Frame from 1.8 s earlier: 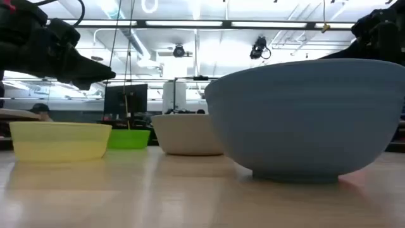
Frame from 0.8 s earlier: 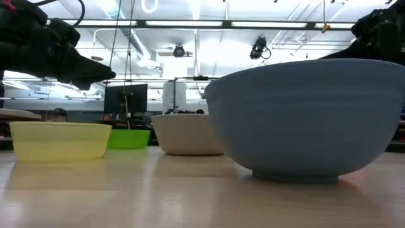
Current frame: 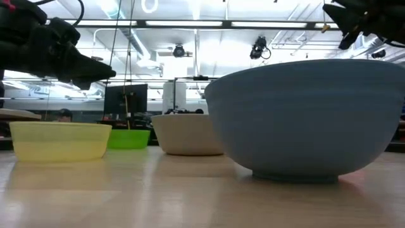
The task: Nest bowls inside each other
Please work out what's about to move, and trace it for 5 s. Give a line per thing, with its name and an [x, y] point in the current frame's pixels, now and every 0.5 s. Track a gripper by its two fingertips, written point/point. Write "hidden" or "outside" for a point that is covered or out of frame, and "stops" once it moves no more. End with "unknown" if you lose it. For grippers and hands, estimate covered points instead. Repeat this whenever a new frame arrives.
orange bowl: hidden hidden hidden hidden hidden hidden hidden hidden [256, 95] [230, 87] [207, 90]
robot's left gripper: [114, 73]/[110, 68] [116, 45]/[113, 36] [106, 12]/outside [131, 40]/[132, 30] [144, 55]/[145, 54] [145, 56]/[146, 55] [145, 56]/[146, 55] [144, 57]/[145, 56] [146, 55]/[148, 54] [159, 39]/[162, 36] [160, 37]/[164, 34]
robot's right gripper: outside/[325, 5] outside/[325, 5] [327, 0]/[322, 11] [293, 33]/[295, 38] [266, 74]/[271, 74] [263, 116]/[269, 116] [257, 132]/[265, 131] [261, 144]/[262, 144] [243, 97]/[243, 97] [210, 72]/[210, 72] [205, 83]/[205, 84]

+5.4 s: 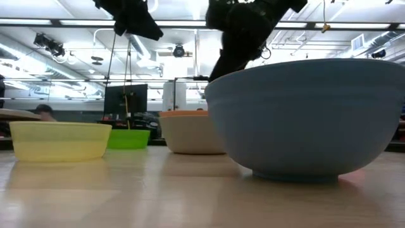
blue-grey bowl: [306, 119] [306, 119] [306, 119] [284, 108] [231, 82] [201, 77] [202, 100] [201, 118] [201, 122] stops
robot's left gripper: [159, 39]/[163, 35] [154, 47]/[157, 42] [154, 45]/[156, 39] [154, 44]/[156, 38] [159, 37]/[162, 30] [171, 16]/[174, 6] [169, 19]/[173, 10] [165, 27]/[169, 19] [147, 50]/[151, 47] [129, 85]/[125, 88] [121, 126]/[115, 129]
robot's right gripper: [211, 81]/[211, 84] [286, 48]/[280, 65] [298, 106]/[288, 118] [294, 136]/[292, 138] [236, 80]/[236, 80] [202, 82]/[202, 82] [206, 99]/[207, 100] [205, 98]/[208, 101] [207, 94]/[210, 97] [244, 52]/[244, 58] [279, 31]/[278, 38]

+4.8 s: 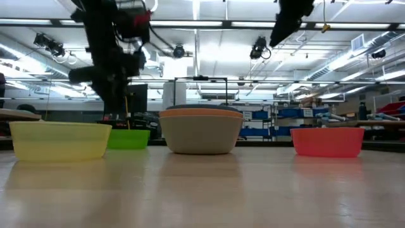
green plastic bowl: [127, 139] [129, 139] [136, 130] [163, 102] [190, 93] [195, 114] hidden hidden hidden hidden hidden
yellow plastic bowl: [60, 141] [60, 141] [60, 141] [60, 141] [60, 141] [60, 141] [60, 141] [57, 142] [70, 132] [136, 95] [193, 73]
robot's left gripper: [123, 110]/[116, 113] [122, 135]/[116, 138] [124, 139]/[124, 139] [164, 93]/[164, 93] [199, 72]/[199, 72] [200, 87]/[201, 84] [99, 109]/[94, 107] [89, 128]/[82, 129] [89, 141]/[88, 141] [158, 79]/[158, 79] [194, 72]/[194, 72]
robot's right gripper: [272, 39]/[271, 45] [279, 31]/[278, 37] [278, 33]/[277, 38] [280, 36]/[279, 39] [283, 37]/[282, 41] [286, 36]/[284, 40] [311, 49]/[311, 50] [303, 44]/[303, 46] [302, 44]/[302, 45] [304, 45]/[304, 46] [316, 79]/[315, 76]

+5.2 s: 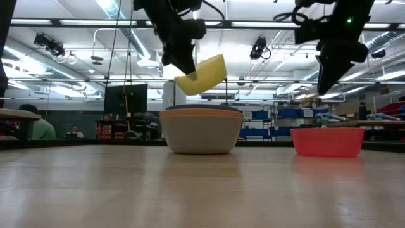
yellow plastic bowl: [202, 76] [202, 98] [200, 109] [202, 107] hidden hidden hidden hidden hidden hidden hidden
red plastic bowl: [327, 142] [327, 142] [327, 142] [327, 142] [327, 142] [327, 142] [327, 142] [326, 141] [307, 125] [255, 94] [217, 94]
robot's left gripper: [196, 79]/[196, 79] [196, 104]/[197, 104] [196, 104]/[199, 99] [195, 104]/[201, 97] [210, 67]/[217, 52] [179, 75]/[182, 71] [176, 73]/[178, 68] [166, 74]/[167, 70] [146, 62]/[144, 59] [148, 18]/[152, 14] [145, 22]/[148, 20]
robot's right gripper: [320, 94]/[319, 91] [322, 98]/[321, 94] [322, 97]/[321, 94] [321, 97]/[320, 94] [321, 98]/[320, 95] [331, 113]/[331, 111] [319, 122]/[322, 122] [313, 140]/[315, 138] [306, 144]/[306, 144] [254, 88]/[254, 88] [209, 97]/[209, 97]

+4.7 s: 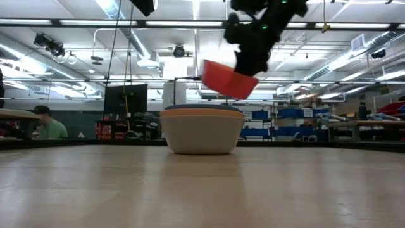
red plastic bowl: [229, 80] [210, 104] [206, 110] hidden hidden hidden hidden hidden hidden hidden hidden
robot's left gripper: [149, 16]/[153, 12] [139, 34]/[142, 34] [132, 49]/[135, 51] [131, 47]/[134, 49] [132, 45]/[135, 48] outside outside outside [130, 15]/[135, 7] [107, 13]/[111, 0] [94, 9]/outside
robot's right gripper: [231, 86]/[231, 86] [206, 99]/[208, 100] [203, 78]/[209, 81] [215, 108]/[221, 109] [210, 42]/[214, 47] outside outside outside outside outside outside

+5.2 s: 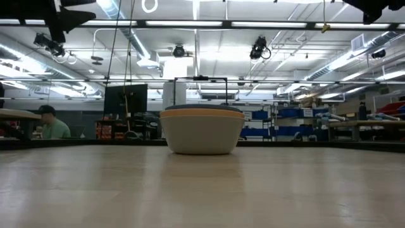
robot's left gripper: [96, 15]/outside [107, 54]/[107, 43] [108, 66]/[107, 58] [110, 79]/[106, 69] [112, 64]/[109, 54] [107, 54]/[107, 43] stops
robot's right gripper: outside [333, 27]/[325, 34] [315, 65]/[313, 69] [314, 66]/[313, 70] [314, 68]/[312, 72] [312, 79]/[311, 83] stops

